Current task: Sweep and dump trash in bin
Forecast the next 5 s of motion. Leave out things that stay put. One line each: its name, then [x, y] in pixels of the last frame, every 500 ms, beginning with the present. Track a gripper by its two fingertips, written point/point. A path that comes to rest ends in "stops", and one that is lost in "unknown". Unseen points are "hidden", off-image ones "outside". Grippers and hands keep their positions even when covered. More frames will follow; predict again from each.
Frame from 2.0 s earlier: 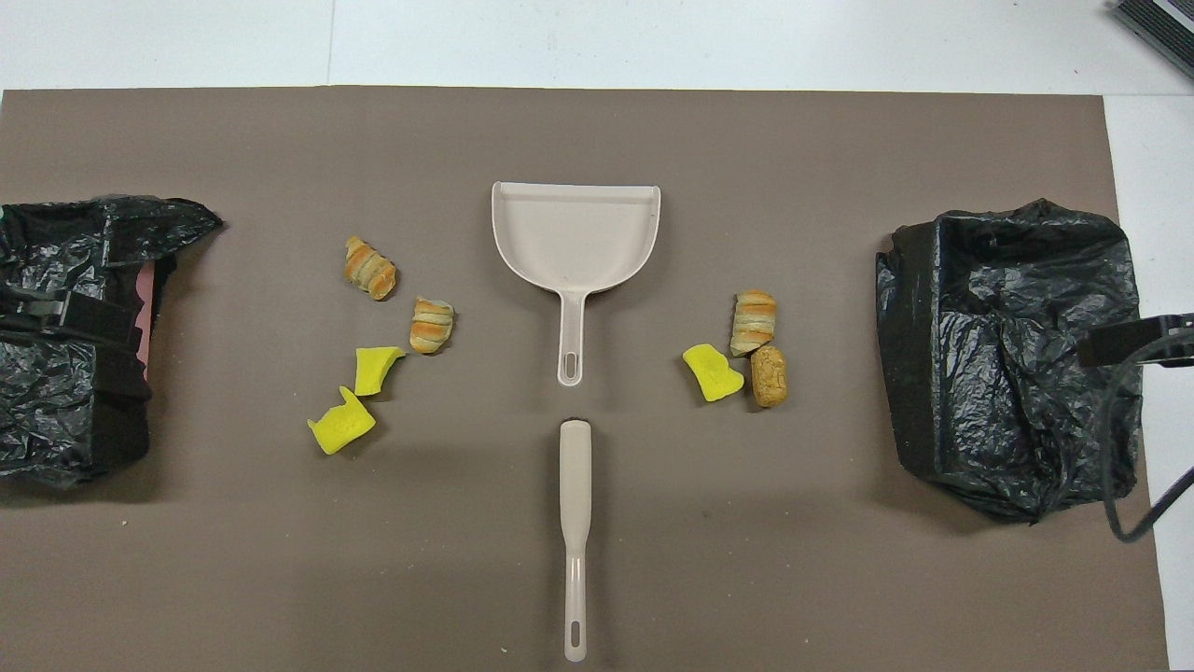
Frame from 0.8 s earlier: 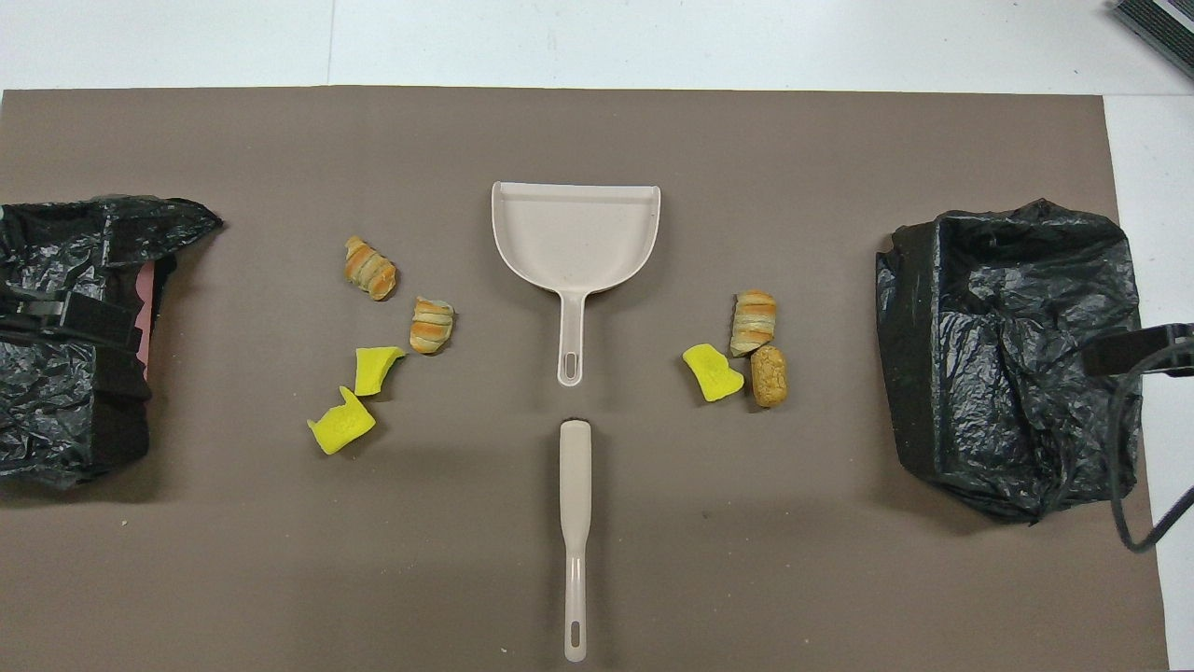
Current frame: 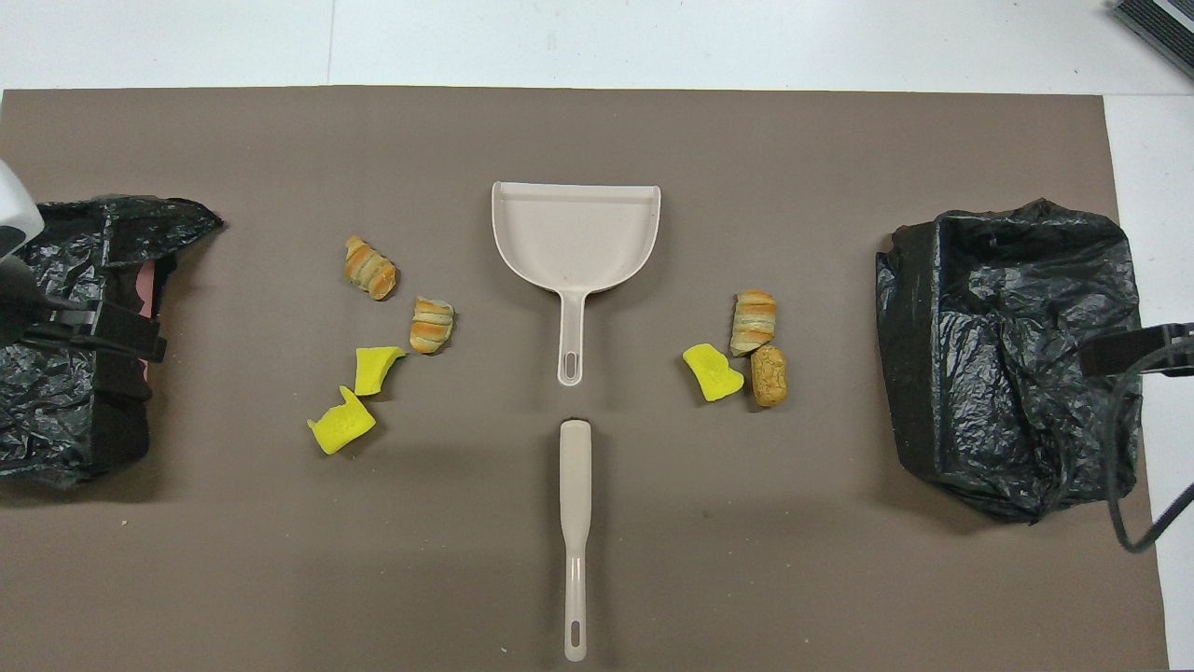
beige hand brush: [575, 536] [575, 536] [575, 536] [575, 536] [575, 536] [574, 538] [573, 541] [530, 531] [431, 518] [335, 509] [319, 499]
robot's left gripper: [171, 355]/[74, 346] [320, 392]/[227, 379] [465, 443]/[375, 435] [566, 507]/[488, 501] [595, 552]/[523, 547] [603, 568]/[543, 566] [582, 576]/[563, 575] [541, 563]/[521, 566] [456, 531]/[438, 542] [358, 530]/[340, 544] [347, 513]/[328, 522]
robot's right gripper: outside/[1091, 361] outside/[1086, 362] [1187, 368]/[1078, 374] [1188, 373]/[1079, 380] [1187, 376]/[1078, 382] [1189, 379]/[1080, 385] [1188, 379]/[1079, 386] [1180, 381]/[1072, 388] [961, 322]/[865, 330] [717, 303]/[641, 293] [619, 316]/[549, 303]

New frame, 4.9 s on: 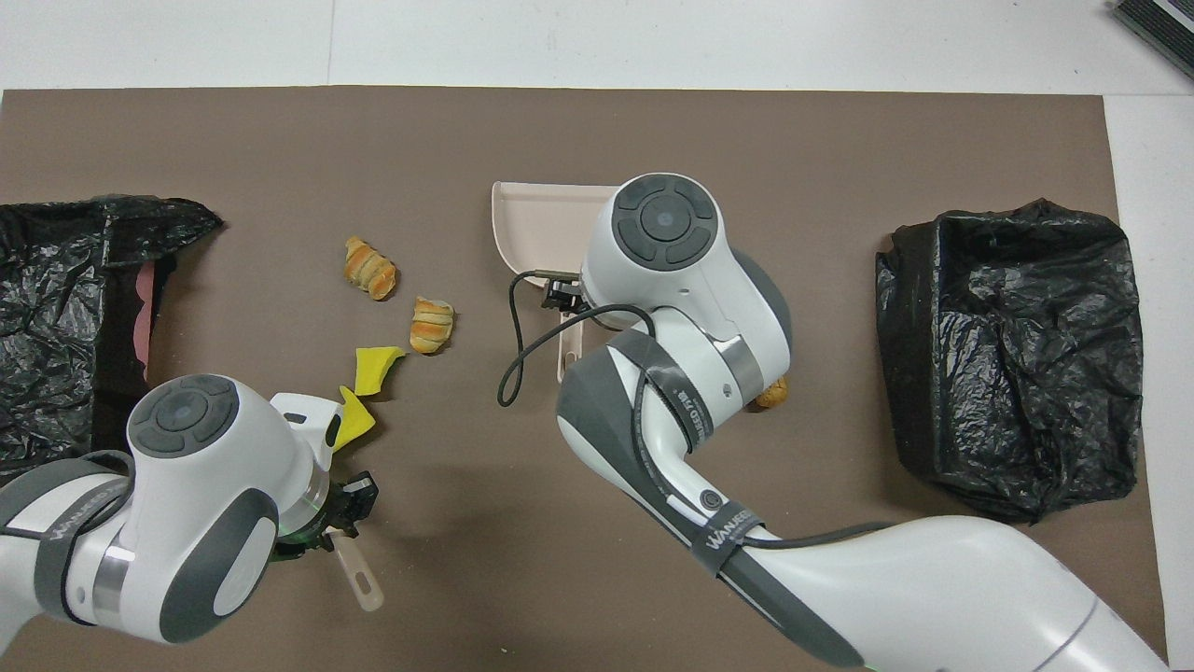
beige dustpan: [575, 258] [575, 258] [575, 257] [577, 253] [596, 242] [585, 342] [556, 370] [541, 385] [549, 384] [564, 389] [562, 404]
beige hand brush: [317, 504] [327, 476] [359, 459] [368, 448] [296, 366] [304, 317] [330, 337] [385, 371] [452, 405] [463, 430] [419, 478]
striped croissant piece: [369, 267] [369, 267] [369, 267] [369, 267] [369, 267] [372, 269] [398, 287] [443, 317] [505, 349] [548, 367] [552, 380]
striped croissant piece: [431, 325] [431, 325] [431, 325] [431, 325] [431, 325] [431, 325] [437, 334] [461, 365] [505, 402] [543, 420] [556, 434]
yellow sponge scrap: [377, 368] [388, 356] [420, 366] [438, 364] [438, 364] [439, 365] [440, 370] [446, 402] [478, 439] [525, 451] [539, 465]
yellow sponge scrap with green backing: [343, 422] [361, 406] [415, 407] [433, 407] [433, 407] [433, 407] [433, 412] [427, 435] [428, 452] [440, 448] [448, 436]
robot's left gripper: [349, 521]/[330, 531] [359, 487]/[339, 491] [384, 492]/[365, 493] [346, 440]/[326, 441] [283, 364]/[264, 363] [318, 359]/[301, 354] [335, 381]/[319, 376] [376, 405]/[358, 400] [468, 446]/[450, 443] [476, 450]/[456, 452] [431, 509]/[412, 519]
robot's right gripper: [626, 317]/[555, 305] [609, 320]/[542, 314] [583, 341]/[552, 340] [612, 321]/[589, 325] [699, 358]/[684, 379] [671, 394]/[662, 416] [649, 413]/[640, 436] [650, 414]/[641, 436] [653, 414]/[644, 437] [655, 412]/[648, 435] [670, 400]/[668, 424]

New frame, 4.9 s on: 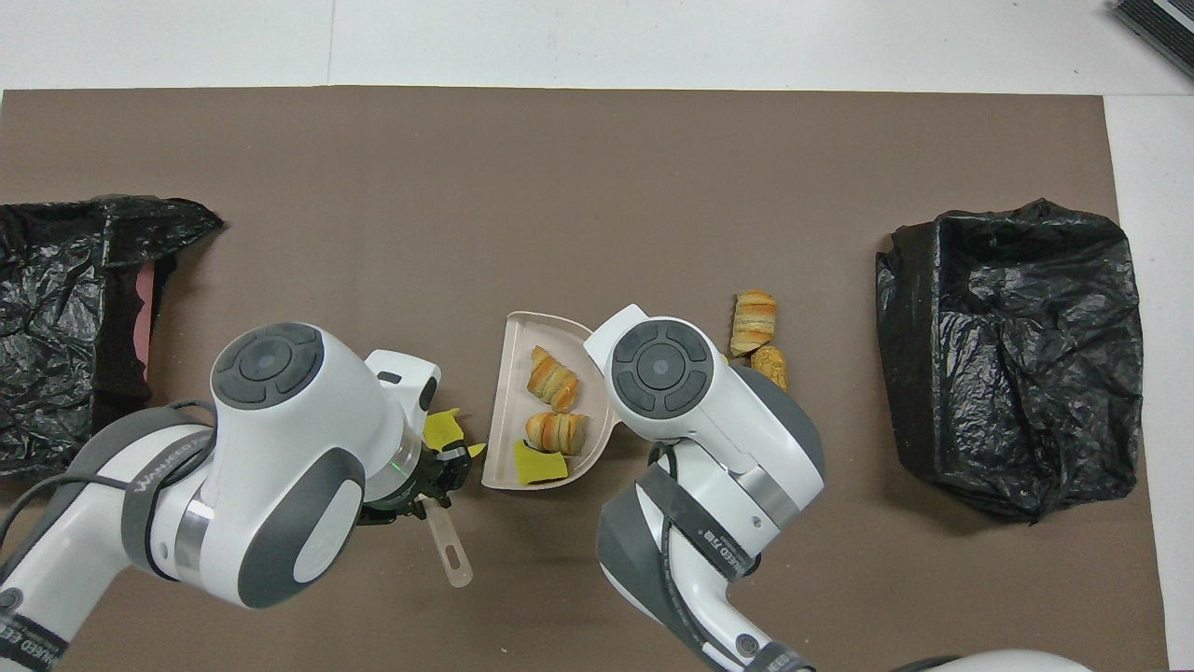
beige dustpan: [562, 403] [562, 407] [562, 407] [569, 399] [578, 388] [597, 379] [606, 380] [606, 383] [649, 361] [828, 330] [1074, 336]
beige hand brush: [422, 474] [409, 494] [476, 501] [464, 484] [436, 463] [453, 456] [521, 460] [535, 471] [455, 460] [337, 426] [291, 416]
striped croissant piece: [552, 379] [550, 384] [550, 381] [558, 372] [567, 360] [586, 350] [594, 351] [593, 355] [632, 333] [796, 302] [1026, 308]
striped croissant piece: [556, 433] [554, 439] [568, 429] [576, 419] [583, 409] [599, 398] [605, 400] [604, 403] [644, 385] [815, 360] [1052, 365]
yellow sponge scrap: [539, 465] [539, 468] [554, 457] [555, 447] [554, 437] [568, 426] [576, 430] [576, 435] [611, 417] [782, 392] [1027, 400]
yellow sponge scrap with green backing: [448, 435] [450, 439] [510, 432] [501, 417] [478, 401] [487, 398] hidden hidden [583, 385] [745, 355] [979, 364]
robot's left gripper: [442, 497]/[423, 507] [440, 518]/[423, 527] [500, 533]/[481, 536] [477, 508]/[459, 510] [445, 486]/[426, 490] [487, 484]/[468, 488] [558, 490]/[538, 494] [565, 510]/[544, 514] [480, 495]/[459, 502] [354, 451]/[333, 461] [306, 448]/[284, 455]
robot's right gripper: [670, 399]/[668, 423] [670, 407]/[667, 431] [671, 409]/[667, 433] [672, 410]/[667, 434] [698, 394]/[692, 417] [710, 390]/[703, 413] [709, 398]/[703, 421] [709, 399]/[703, 422] [736, 387]/[729, 411] [951, 350]/[944, 377] outside

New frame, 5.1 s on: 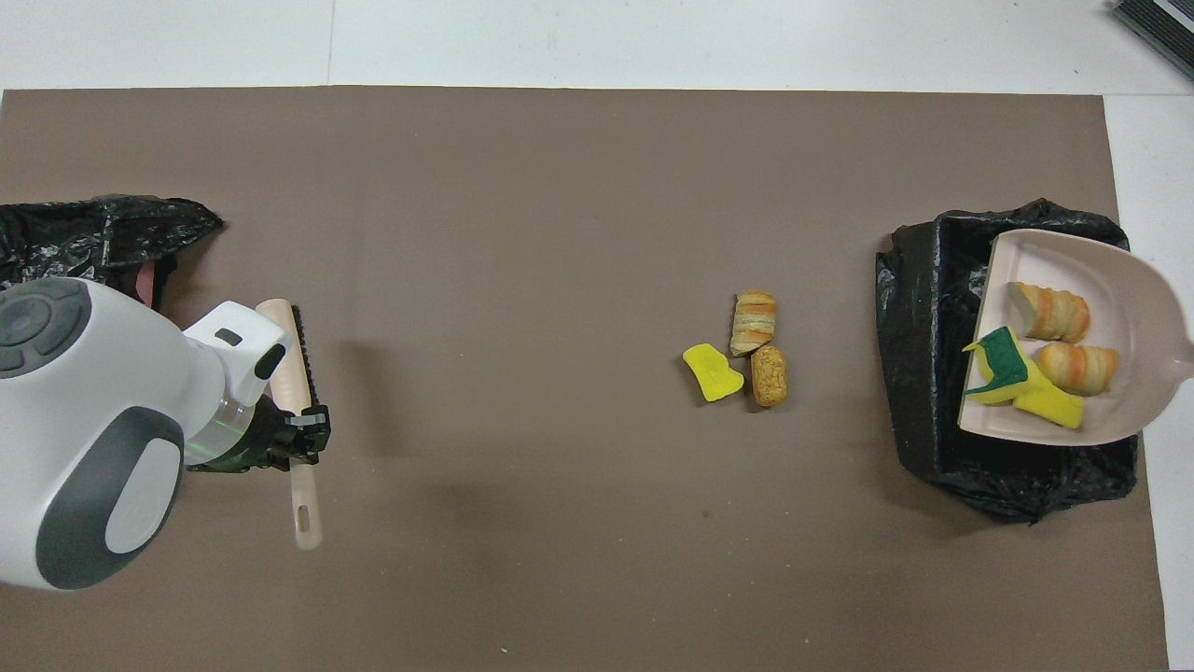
beige dustpan: [1097, 340] [1121, 364] [1119, 353] [1115, 354] [1069, 345] [764, 296] [654, 284] [546, 240] [530, 248] stops
beige hand brush: [293, 418] [400, 461] [492, 521] [503, 529] [510, 538] [511, 538] [511, 538] [511, 538] [511, 538] hidden hidden
striped croissant piece: [1048, 312] [1060, 330] [1005, 329] [996, 332] [974, 340] hidden [963, 349] stops
striped croissant piece: [1075, 368] [1071, 381] [1023, 374] [1014, 376] [991, 381] hidden [961, 390] stops
yellow sponge scrap: [1050, 403] [1052, 412] [1025, 414] [1015, 416] [991, 422] hidden [996, 433] stops
yellow sponge scrap with green backing: [1002, 368] [993, 382] [983, 388] [981, 389] [981, 390] hidden [994, 385] stops
robot's left gripper: [309, 452]/[287, 458] [413, 495]/[392, 498] [510, 556]/[491, 558] [527, 568]/[495, 572] [484, 490]/[413, 498] [380, 393]/[304, 399] [250, 349]/[166, 353] [176, 320]/[79, 321] [168, 334]/[69, 331] [164, 339]/[64, 335] [205, 327]/[107, 317]
robot's right gripper: outside outside outside outside [1091, 398]/[1071, 427] [789, 411]/[760, 421] [576, 350]/[550, 348] [543, 332]/[520, 331] [544, 336]/[488, 333] [538, 465]/[459, 475] [560, 568]/[489, 585]

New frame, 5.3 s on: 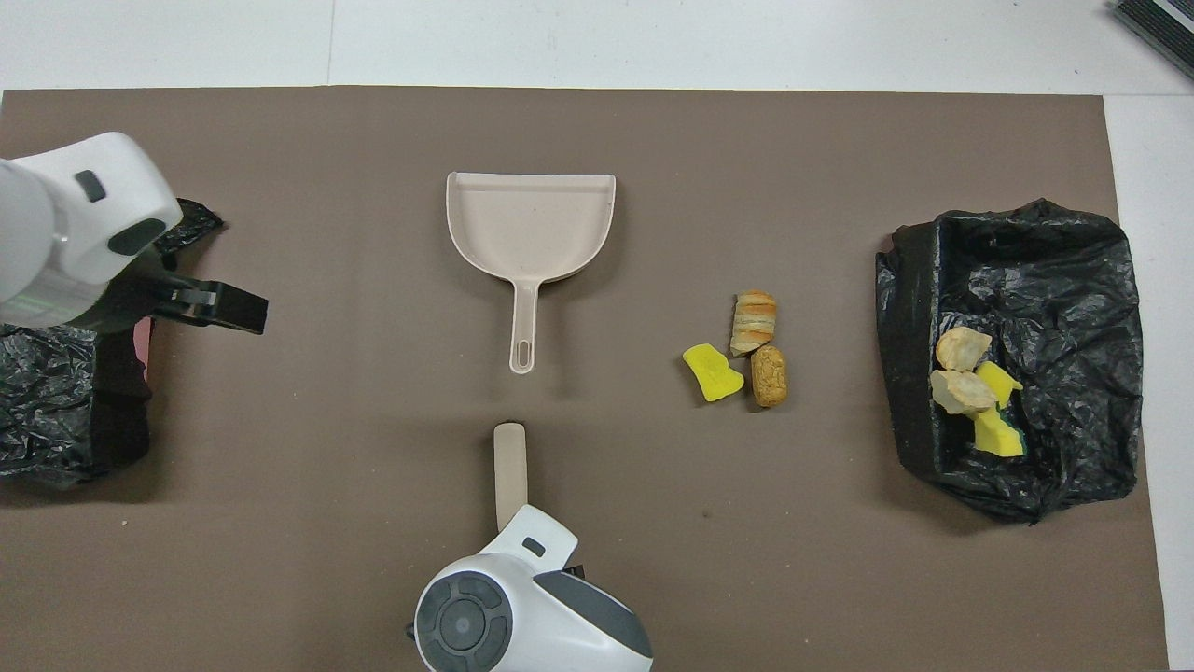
beige dustpan: [530, 248] [530, 248] [530, 248] [530, 248] [529, 246] [521, 238] [510, 234] [500, 315] [509, 349] [530, 386] [537, 399]
beige hand brush: [511, 538] [511, 538] [562, 521] [672, 479] [789, 410] [804, 384] [762, 397] [793, 441] [779, 461] [709, 445] [635, 440]
striped croissant piece: [752, 321] [752, 321] [752, 321] [752, 321] [752, 321] [734, 329] [706, 340] [668, 349] [668, 349] [647, 346] [596, 338]
brown bread nugget: [767, 375] [767, 375] [767, 375] [767, 375] [767, 375] [752, 384] [729, 397] [694, 413] [693, 413] [664, 409] [596, 403]
yellow sponge scrap: [711, 371] [711, 371] [711, 371] [711, 371] [711, 371] [701, 379] [683, 389] [645, 399] [645, 399] [618, 402] [552, 406]
robot's left gripper: [309, 317]/[218, 301] [477, 312]/[400, 299] [542, 315]/[472, 307] [561, 327]/[497, 322] [527, 326]/[504, 323] [443, 313]/[422, 301] [421, 293]/[410, 272] [391, 334]/[389, 311] [404, 369]/[404, 346] [430, 405]/[430, 382] [440, 426]/[438, 402]
robot's right gripper: [559, 581]/[490, 598] [539, 586]/[513, 592] [570, 569]/[550, 573] [715, 520]/[693, 523] [854, 426]/[832, 432] [837, 412]/[817, 418] [736, 444]/[717, 447] [814, 495]/[791, 495] [787, 509]/[766, 510] [726, 489]/[707, 489] [625, 493]/[606, 495]

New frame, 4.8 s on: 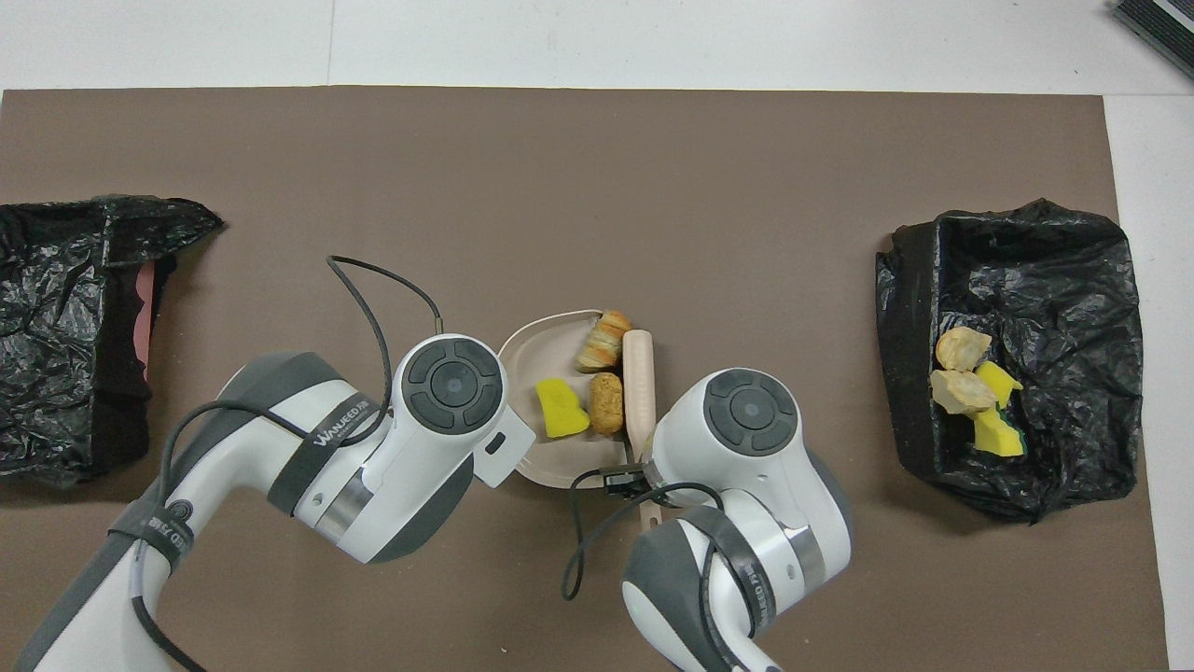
beige dustpan: [539, 399] [533, 399] [521, 375] [464, 333] [281, 280] [111, 302] [0, 321] [0, 321] hidden hidden [4, 308]
beige hand brush: [644, 442] [618, 436] [634, 462] [629, 493] [564, 518] [574, 529] stops
striped croissant piece: [604, 340] [579, 333] [556, 305] [497, 259] [332, 197] [172, 218] [37, 238] [9, 252] [49, 239] [65, 248] [65, 248]
brown bread nugget: [606, 403] [574, 403] [551, 378] [490, 337] [314, 286] [145, 310] [22, 330] hidden [23, 336] [72, 336] [78, 336]
yellow sponge scrap: [562, 407] [533, 405] [509, 383] [446, 344] [266, 291] [132, 306] hidden hidden hidden [4, 347] hidden
robot's left gripper: [440, 427]/[438, 403] [439, 417]/[436, 394] [400, 382]/[397, 359] [304, 328]/[302, 303] [152, 305]/[152, 279] outside outside outside outside outside outside
robot's right gripper: [641, 493]/[622, 494] [648, 488]/[627, 490] [663, 550]/[641, 553] [598, 576]/[576, 577] [576, 568]/[555, 569] [594, 552]/[553, 556] [714, 426]/[636, 424] [914, 337]/[828, 335] [1125, 333]/[1030, 335] [1162, 356]/[1060, 362] [1159, 356]/[1057, 363]

